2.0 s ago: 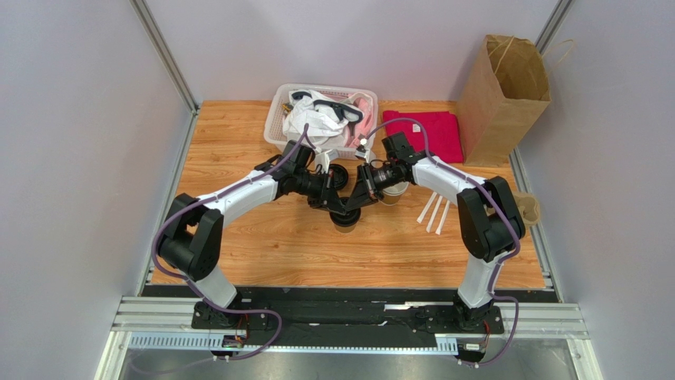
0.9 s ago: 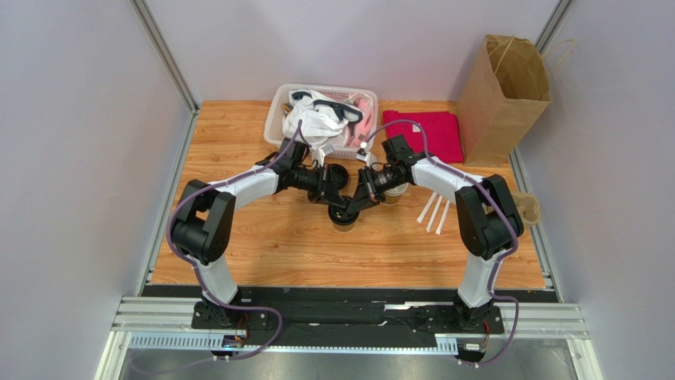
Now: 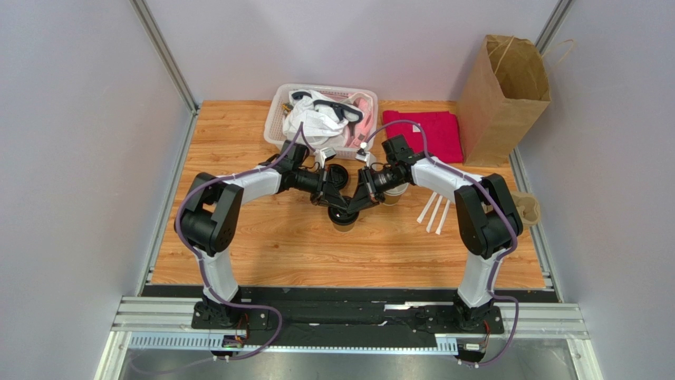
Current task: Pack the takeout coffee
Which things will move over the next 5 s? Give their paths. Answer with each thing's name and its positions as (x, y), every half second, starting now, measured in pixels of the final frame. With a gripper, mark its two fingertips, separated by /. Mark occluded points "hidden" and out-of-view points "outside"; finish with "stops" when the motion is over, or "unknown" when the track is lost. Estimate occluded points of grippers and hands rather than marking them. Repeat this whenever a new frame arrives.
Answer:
robot's left gripper: (346, 207)/(346, 207) (345, 204)/(345, 204) (342, 205)/(342, 205) (344, 214)/(344, 214) (342, 213)/(342, 213) (340, 207)/(341, 207) (328, 194)/(333, 193) (314, 187)/(321, 185) (306, 185)/(312, 182) (301, 188)/(307, 185) (315, 201)/(320, 200)
robot's right gripper: (348, 212)/(348, 212) (347, 211)/(347, 211) (345, 206)/(345, 206) (344, 209)/(344, 209) (343, 210)/(343, 210) (340, 205)/(345, 207) (350, 206)/(362, 205) (352, 213)/(369, 212) (344, 210)/(360, 213) (333, 208)/(348, 213) (350, 200)/(356, 202)

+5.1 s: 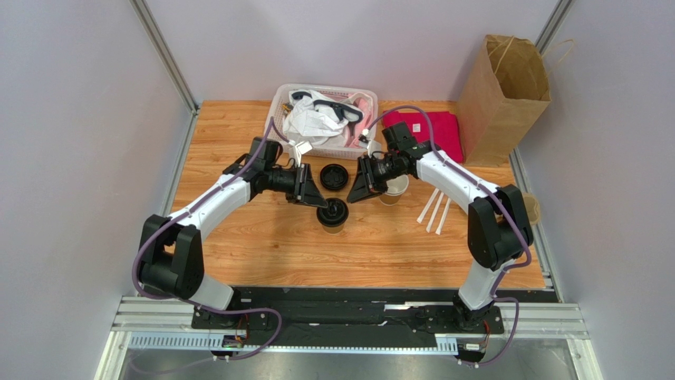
robot's right gripper: (347, 200)/(350, 201) (333, 210)/(333, 210) (332, 215)/(332, 215) (333, 216)/(333, 216) (333, 215)/(333, 215) (334, 206)/(335, 207) (350, 207)/(353, 206) (347, 213)/(350, 213) stops

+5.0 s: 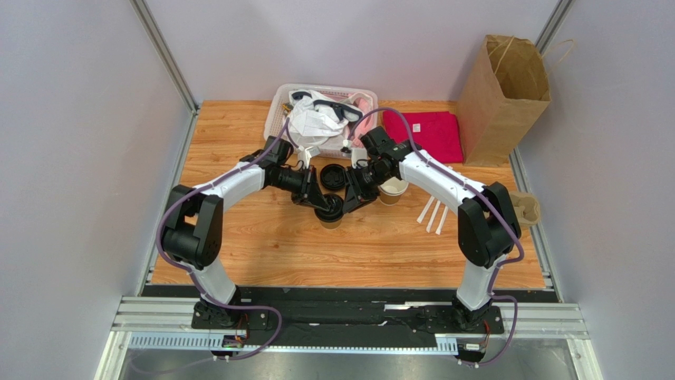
paper cup with black lid: (329, 211) (329, 211) (326, 211) (314, 207) (296, 189) (291, 182) stops
robot's left gripper: (329, 209)/(329, 209) (320, 193)/(325, 193) (277, 175)/(288, 172) (270, 174)/(280, 170) (250, 175)/(261, 168) (250, 176)/(256, 171) (264, 176)/(269, 173) (267, 175)/(272, 173) (272, 178)/(276, 177) (275, 176)/(277, 175) (277, 174)/(277, 174)
robot's right gripper: (344, 211)/(348, 210) (340, 210)/(354, 206) (330, 223)/(345, 214) (316, 220)/(332, 212) (294, 200)/(310, 195) (288, 191)/(306, 188) (286, 161)/(291, 160) (279, 170)/(280, 170) stops

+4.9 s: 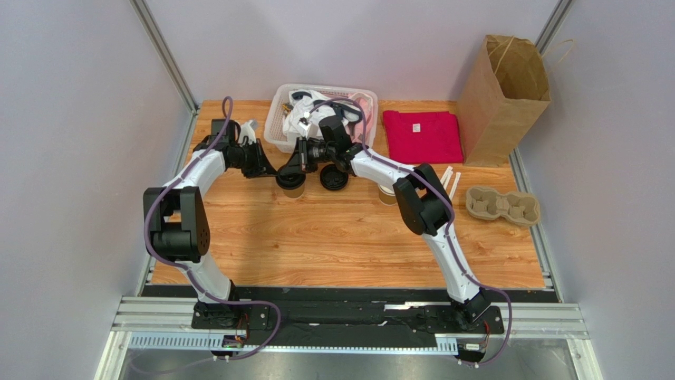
robot's left gripper: (276, 174)/(276, 174) (277, 174)/(278, 174) (270, 162)/(279, 159) (259, 154)/(275, 152) (250, 149)/(272, 155) (256, 164)/(276, 173) (268, 166)/(285, 178) stops
robot's right gripper: (284, 172)/(284, 172) (284, 172)/(284, 172) (282, 173)/(284, 173) (278, 151)/(288, 152) (401, 119)/(420, 114) (490, 199)/(513, 198) (512, 220)/(524, 215) (510, 216)/(519, 212) (508, 217)/(515, 215) (510, 216)/(511, 216) (511, 212)/(512, 212)

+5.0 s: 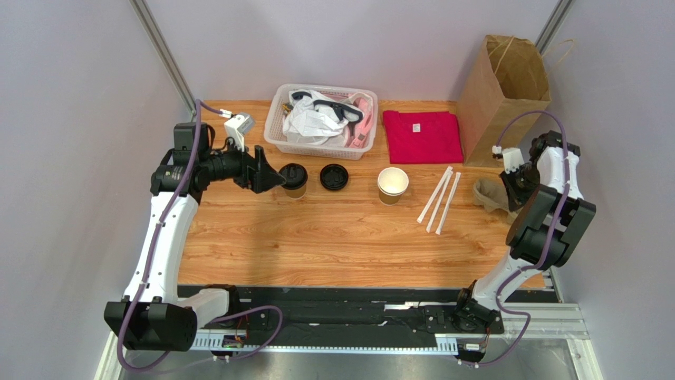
cardboard cup carrier: (505, 204) (506, 208) (507, 207) (507, 206) (507, 205) (507, 206) (497, 207) (443, 199) (392, 245) (383, 245) (383, 245)
robot's left gripper: (268, 170)/(285, 180) (268, 170)/(286, 180) (268, 170)/(285, 180) (269, 170)/(286, 182) (270, 171)/(286, 183) (273, 171)/(289, 184) (290, 165)/(306, 184) (312, 177)/(323, 207) (333, 215)/(332, 240) (347, 234)/(345, 242) (352, 244)/(351, 248)
robot's right gripper: (512, 210)/(513, 210) (513, 205)/(513, 205) (504, 207)/(515, 203) (517, 199)/(530, 195) (515, 205)/(520, 204) (512, 210)/(515, 210) (510, 206)/(511, 206) (442, 204)/(443, 204) (401, 249)/(401, 249) (396, 249)/(396, 249) (395, 250)/(395, 249)

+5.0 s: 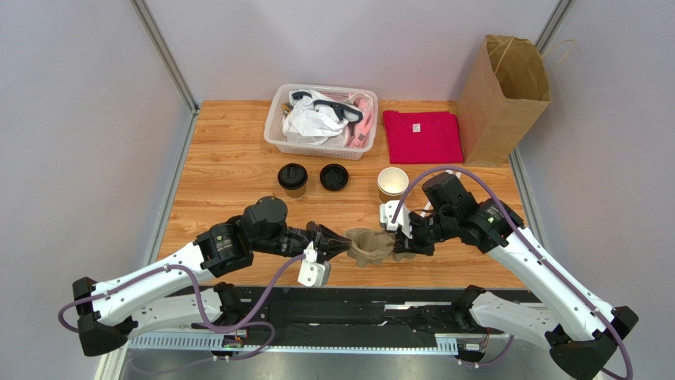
cardboard cup carrier: (383, 245) (382, 245) (382, 245) (382, 245) (382, 244) (381, 243) (380, 245) (376, 244) (369, 244) (358, 235) (364, 232)
robot's left gripper: (352, 244)/(350, 248) (353, 246)/(352, 249) (354, 245)/(353, 248) (355, 244)/(354, 246) (355, 240)/(355, 240) (356, 234)/(355, 235) (357, 242)/(355, 247) (354, 254)/(354, 254) (345, 257)/(345, 257) (318, 224)/(320, 231) (319, 212)/(330, 228)
robot's right gripper: (395, 250)/(395, 249) (394, 250)/(394, 249) (394, 250)/(394, 249) (395, 250)/(395, 249) (397, 250)/(397, 249) (396, 251)/(396, 250) (397, 249)/(397, 249) (394, 244)/(394, 244) (385, 246)/(385, 246) (371, 239)/(371, 238) (366, 235)/(366, 234)

